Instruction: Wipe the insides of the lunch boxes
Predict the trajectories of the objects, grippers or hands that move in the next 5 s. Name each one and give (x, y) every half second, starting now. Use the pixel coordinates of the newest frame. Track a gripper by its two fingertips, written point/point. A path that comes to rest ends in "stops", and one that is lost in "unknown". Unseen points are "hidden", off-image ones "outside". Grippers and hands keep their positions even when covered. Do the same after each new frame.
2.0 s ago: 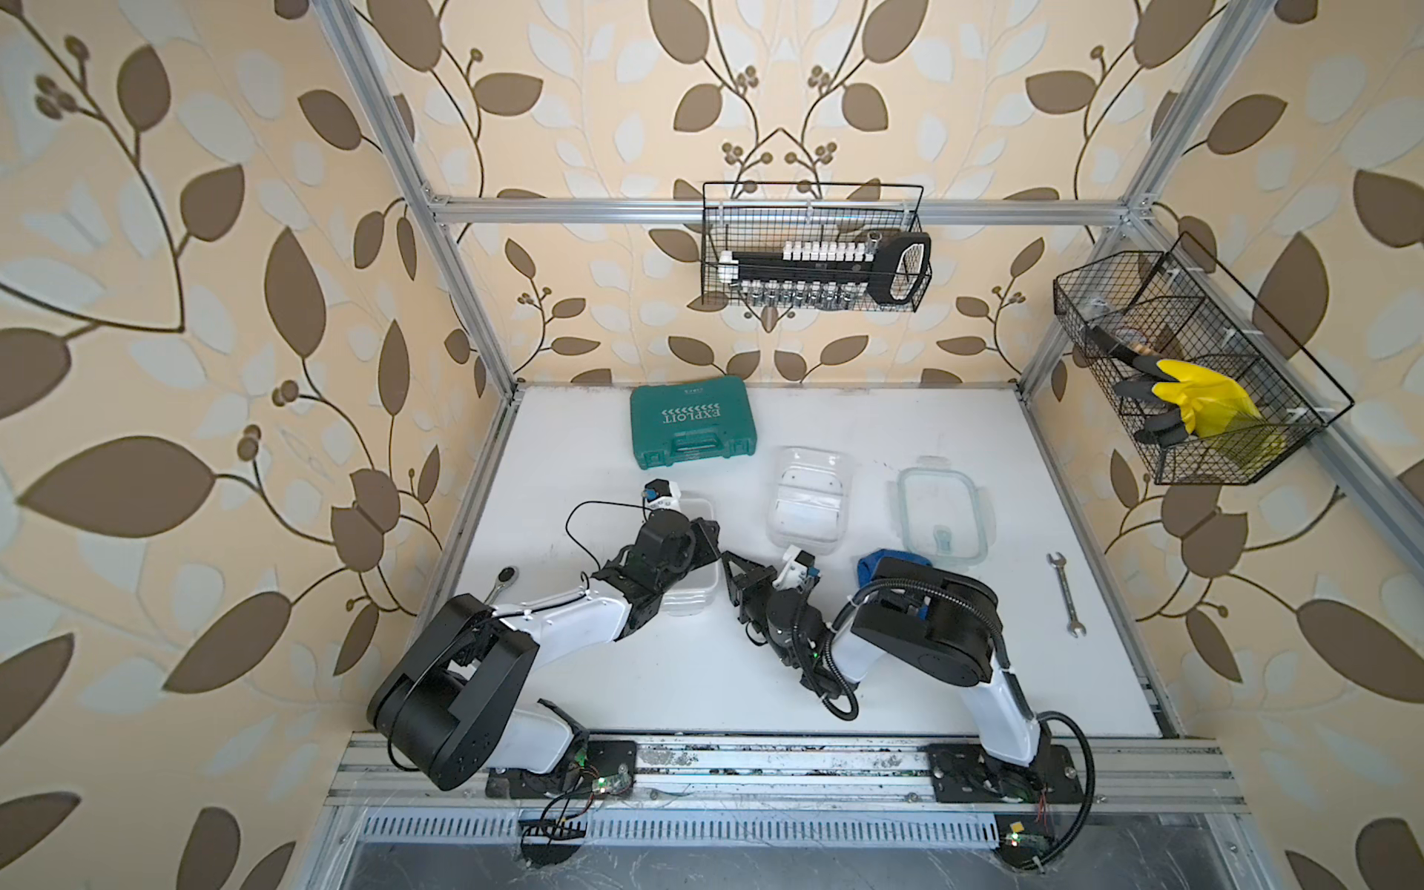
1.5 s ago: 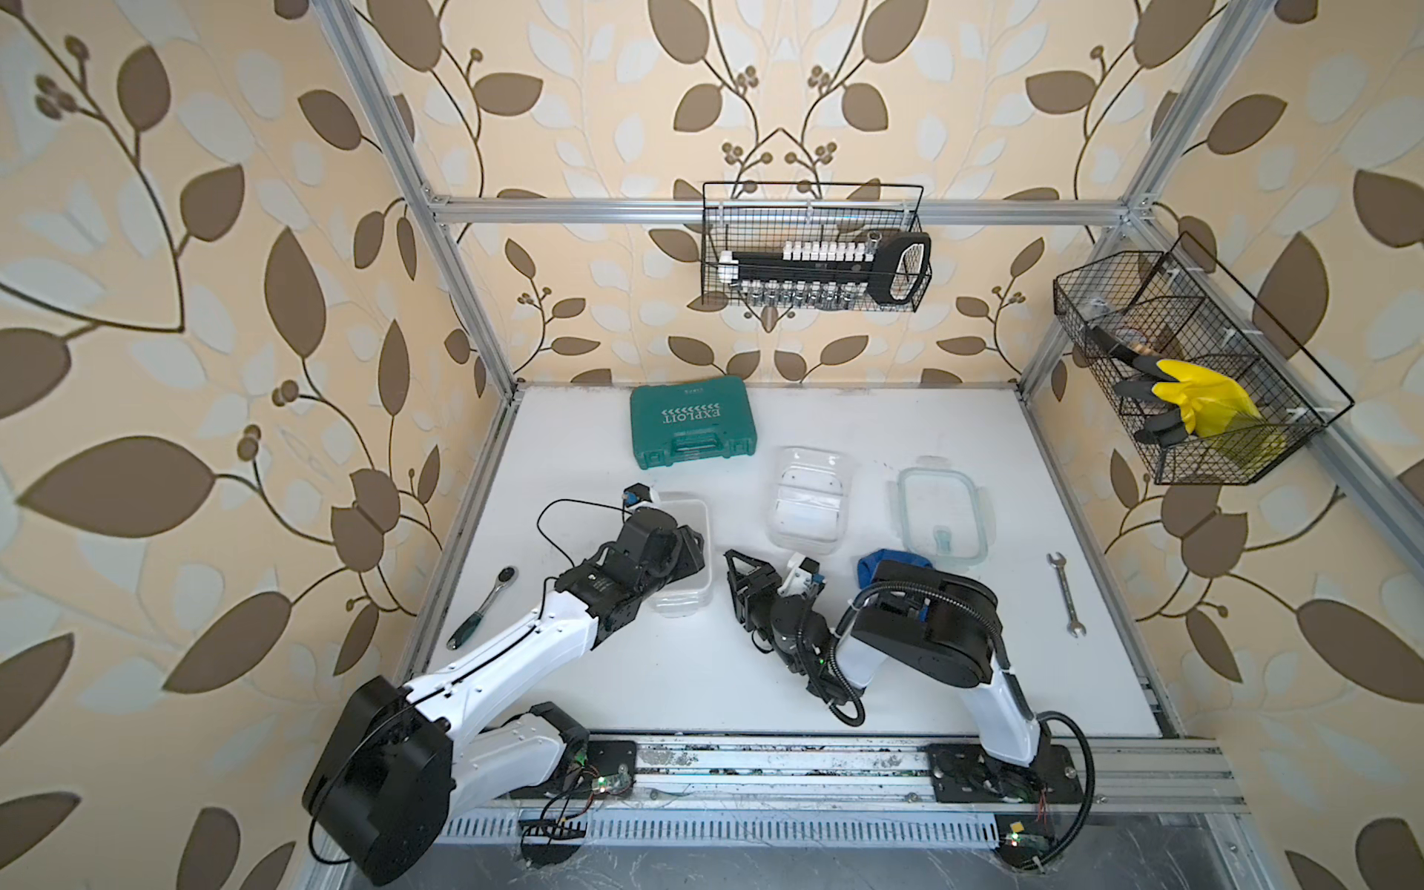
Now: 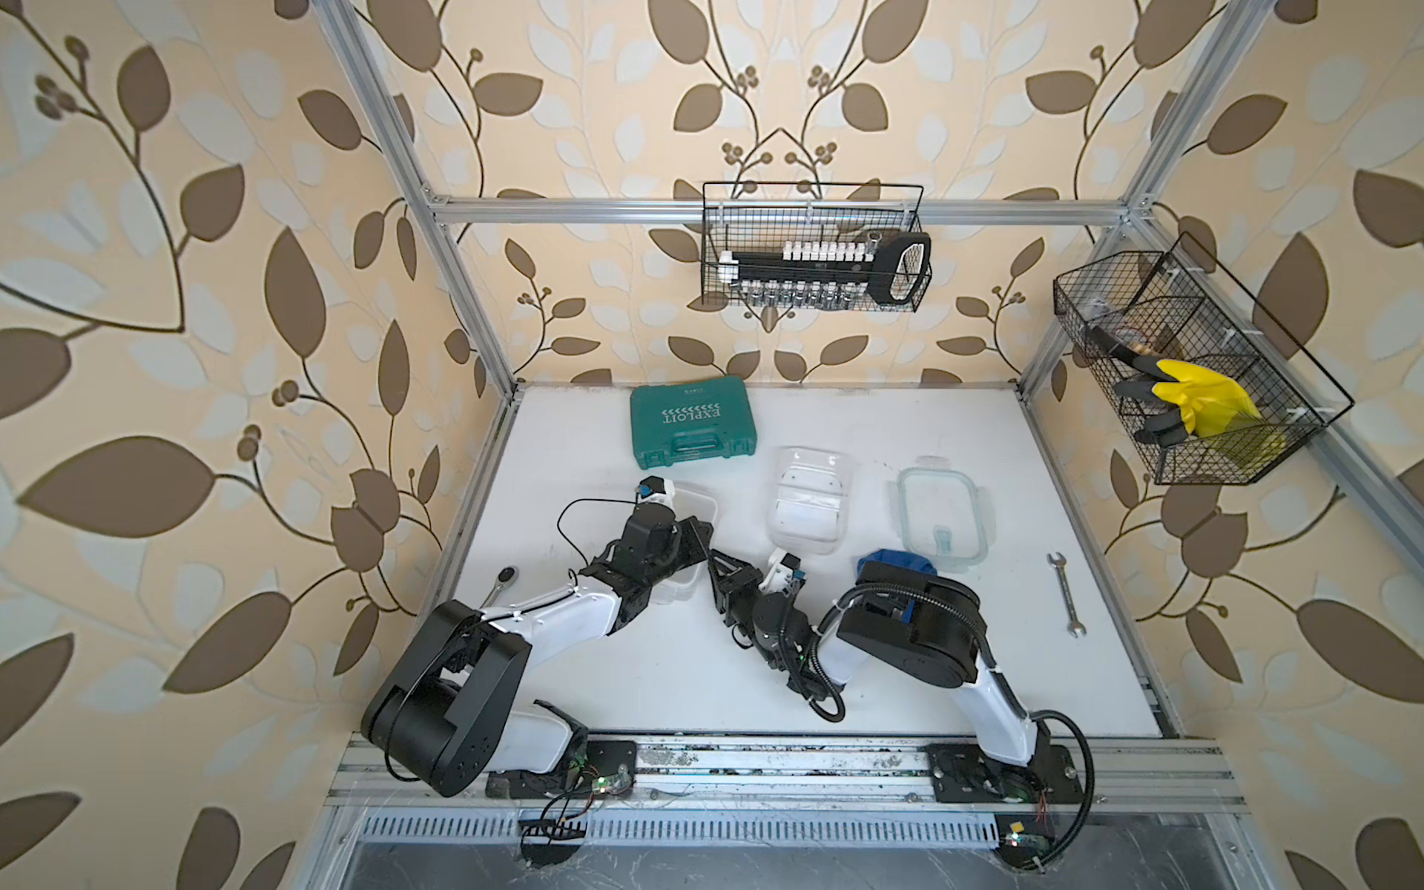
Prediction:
clear plastic lunch box: (676, 550) (670, 546) (664, 541) (675, 549) (690, 559) (696, 563) (695, 562) (698, 566) (704, 575) stops
clear snap-on lid: (676, 543) (670, 539) (664, 535) (674, 541) (689, 550) (694, 554) (694, 553) (697, 557) (702, 566) stops
robot's left gripper: (705, 532)/(711, 530) (652, 515)/(692, 501) (624, 533)/(665, 514) (637, 553)/(674, 533) (640, 559)/(677, 539) (645, 550)/(685, 531) (660, 532)/(691, 517) (669, 542)/(696, 531) (642, 565)/(680, 549) (669, 516)/(670, 515) (696, 543)/(697, 543)
robot's right gripper: (710, 552)/(710, 562) (720, 553)/(722, 572) (719, 547)/(722, 566) (719, 545)/(723, 564) (731, 530)/(733, 548) (743, 535)/(746, 553) (735, 545)/(738, 563) (742, 532)/(744, 548) (736, 537)/(738, 554) (750, 551)/(753, 568) (739, 560)/(743, 577)

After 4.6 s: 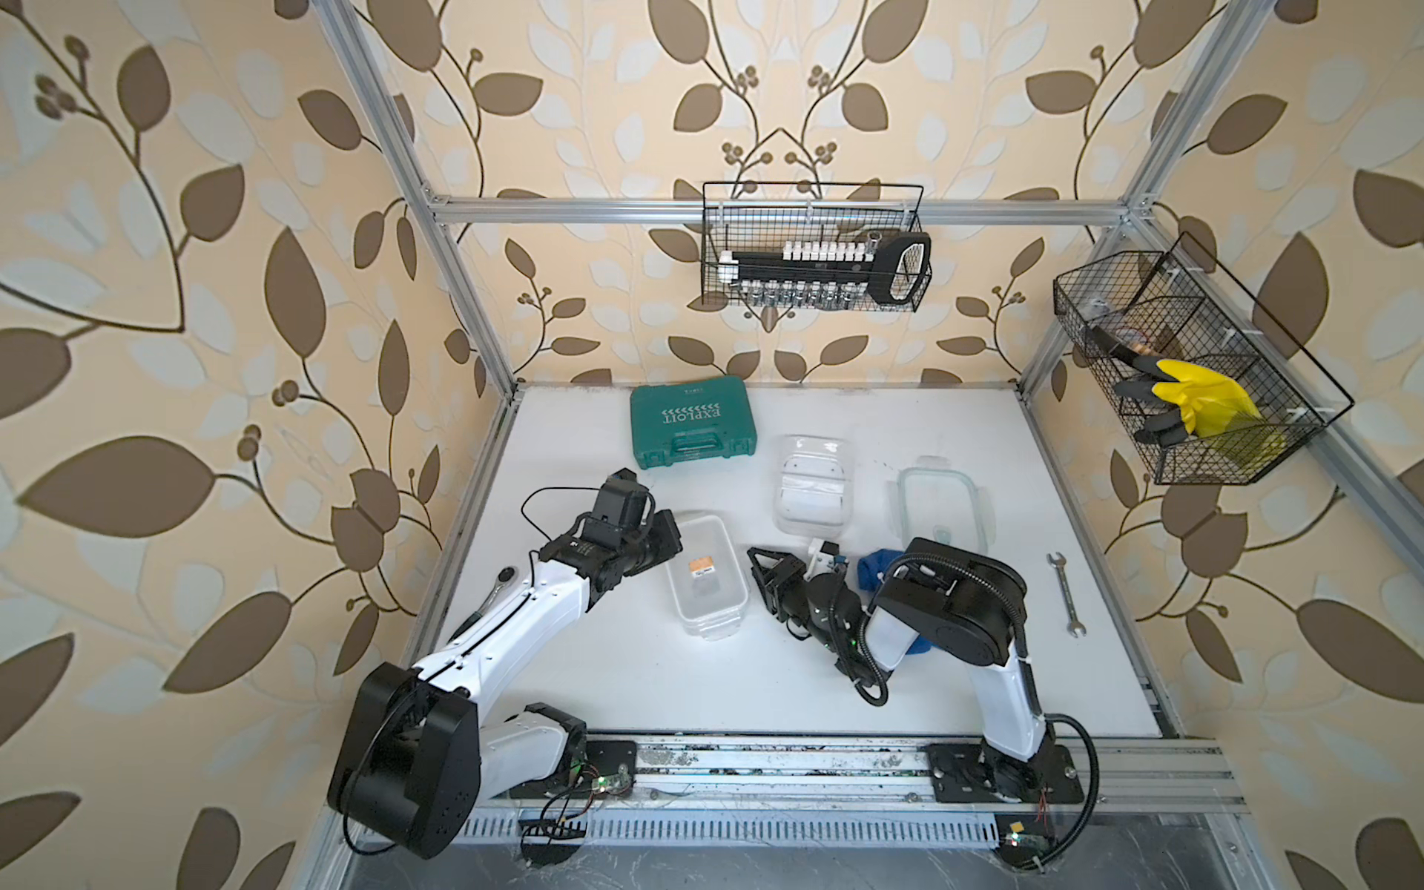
clear plastic lunch box: (705, 576) (701, 581) (699, 581) (699, 581) (700, 581) (700, 581) (699, 581) (696, 583) (688, 576) (684, 575) (679, 565)
clear snap-on lid: (703, 567) (699, 572) (699, 572) (699, 572) (699, 572) (699, 572) (696, 570) (694, 572) (688, 565) (684, 563) (676, 552)
robot's left gripper: (676, 535)/(678, 535) (700, 543)/(701, 543) (700, 542)/(701, 542) (704, 536)/(705, 536) (715, 533)/(716, 533) (717, 530)/(718, 530) (696, 546)/(697, 545) (697, 554)/(699, 554) (710, 545)/(711, 545) (710, 543)/(711, 543) (678, 554)/(687, 550)
robot's right gripper: (750, 551)/(753, 568) (738, 559)/(741, 576) (737, 560)/(738, 576) (735, 568)/(734, 582) (741, 572)/(740, 580) (744, 568)/(742, 589) (744, 581)/(743, 601) (735, 576)/(733, 594) (727, 573)/(727, 585) (730, 576)/(730, 580) (731, 558)/(731, 559)

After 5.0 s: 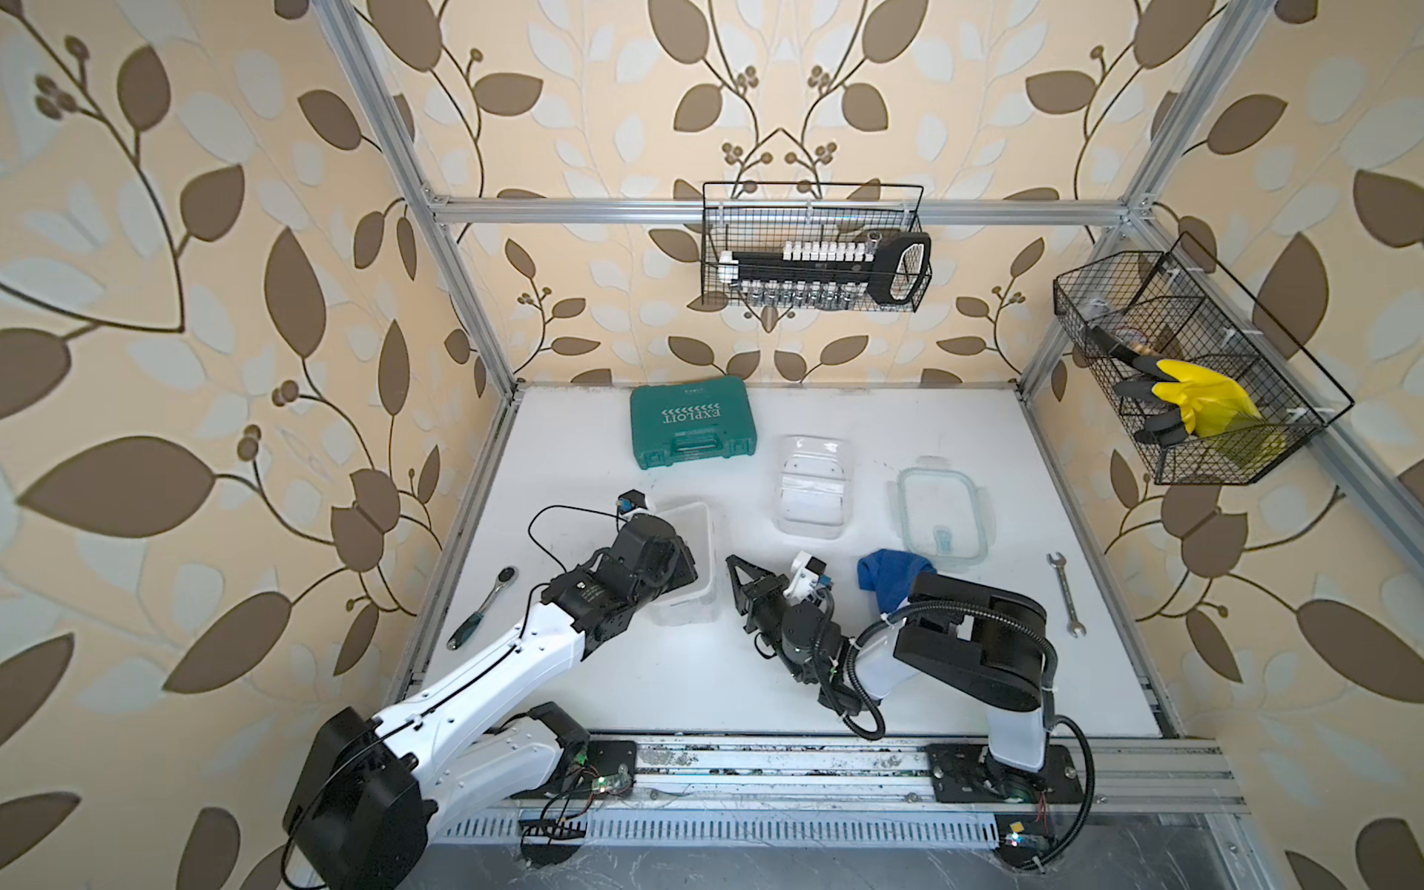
clear plastic lunch box: (679, 565) (722, 557) (725, 552) (730, 554) (730, 555) (730, 556) (730, 556) (730, 556) (732, 558) (734, 558) (737, 570)
clear snap-on lid: (676, 552) (689, 531) (681, 600) (664, 624) stops
blue cloth: (899, 601) (899, 601) (899, 601) (899, 601) (900, 602) (901, 603) (874, 601) (763, 521) (728, 548) (730, 552) (734, 570)
robot's left gripper: (678, 554)/(687, 550) (622, 586)/(639, 575) (595, 586)/(612, 569) (578, 602)/(598, 580) (600, 584)/(622, 564) (633, 579)/(659, 561) (631, 567)/(658, 549) (658, 553)/(678, 540) (677, 554)/(695, 542) (683, 541)/(700, 530) (682, 537)/(700, 525)
robot's right gripper: (731, 558)/(731, 559) (709, 520)/(710, 520) (646, 588)/(647, 588) (617, 640)/(650, 624) (812, 525)/(856, 528) (880, 598)/(921, 605) (872, 593)/(875, 593) (767, 514)/(770, 513) (711, 543)/(714, 543) (707, 550)/(709, 550) (710, 589)/(712, 589)

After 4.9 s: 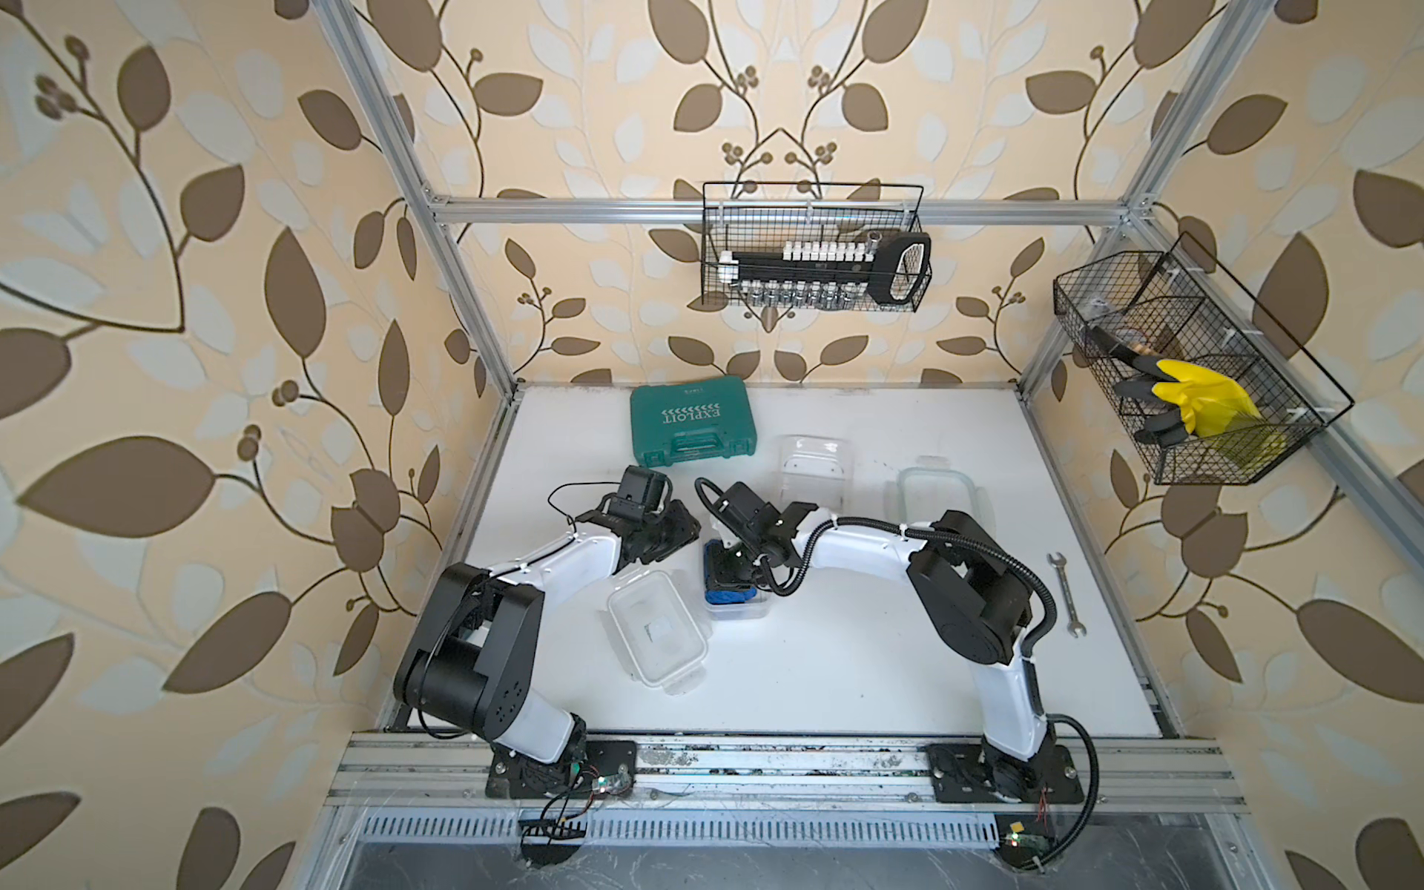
clear plastic lunch box: (736, 570) (743, 573) (763, 576) (762, 576) (756, 587) (769, 575) (766, 566) (745, 582) (738, 559) stops
blue cloth: (732, 570) (744, 573) (765, 576) (764, 578) (759, 590) (771, 577) (766, 553) (743, 570) (735, 563) (848, 539) (882, 584)
robot's left gripper: (681, 537)/(699, 526) (678, 541)/(698, 529) (679, 537)/(699, 525) (703, 548)/(724, 539) (719, 554)/(724, 552) (723, 545)/(727, 544) (730, 535)/(733, 534) (710, 547)/(713, 546) (690, 535)/(693, 534) (697, 521)/(700, 520) (686, 517)/(710, 513)
robot's right gripper: (708, 584)/(710, 584) (737, 584)/(740, 584) (773, 577)/(775, 576) (763, 585)/(766, 584) (752, 596)/(755, 595) (786, 582)/(789, 581) (780, 537)/(783, 537) (727, 553)/(729, 553) (732, 587)/(734, 586) (848, 510)/(850, 510) (856, 584)/(898, 584)

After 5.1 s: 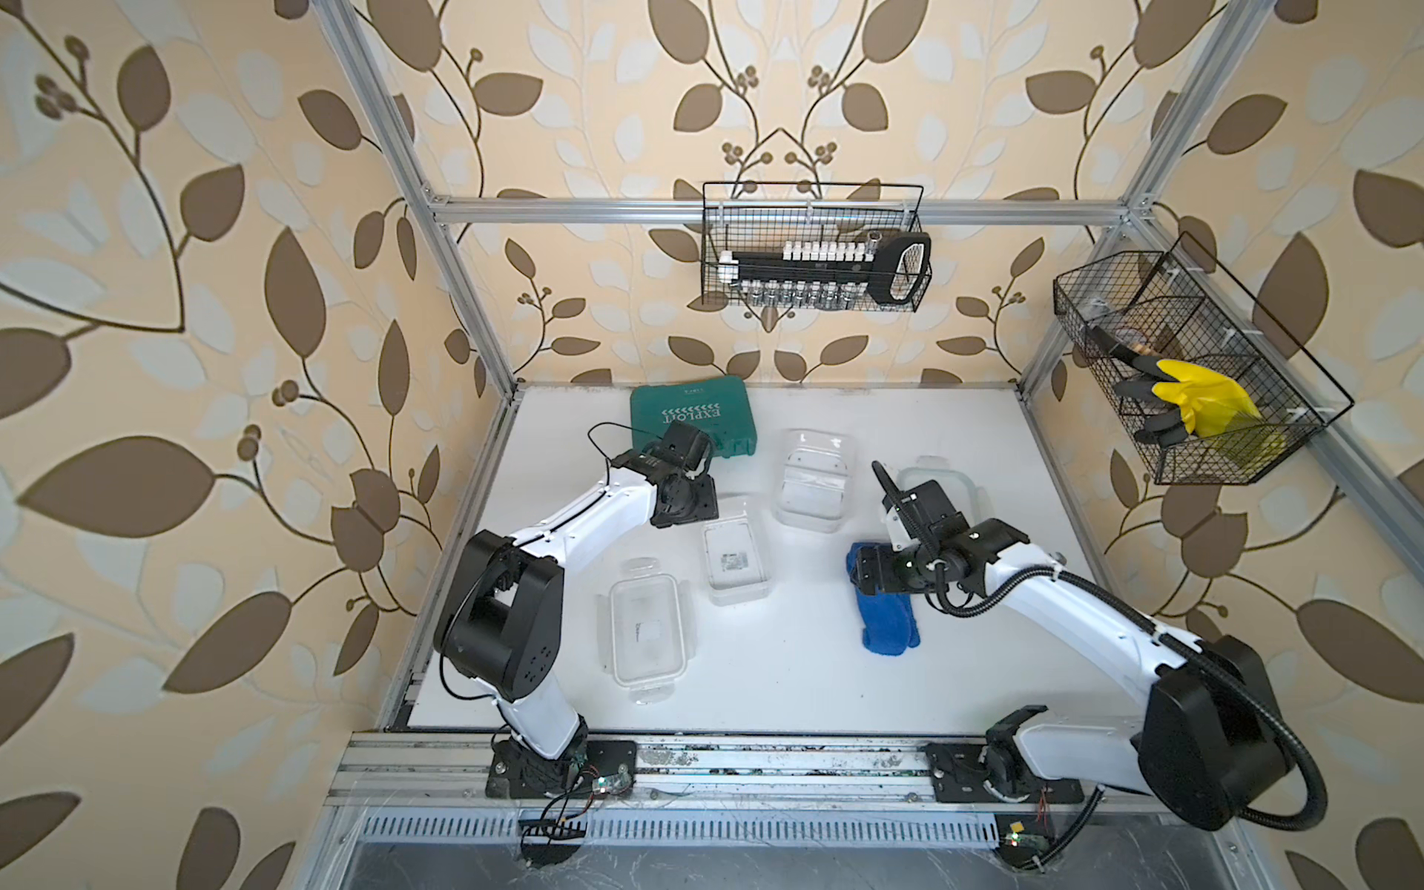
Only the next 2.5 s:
robot's left gripper: (681, 512)/(712, 507) (629, 495)/(687, 488) (596, 499)/(651, 507) (601, 522)/(655, 532) (571, 518)/(625, 516) (578, 520)/(630, 518)
robot's right gripper: (853, 578)/(902, 577) (884, 530)/(941, 521) (920, 530)/(974, 529) (930, 510)/(986, 515) stops

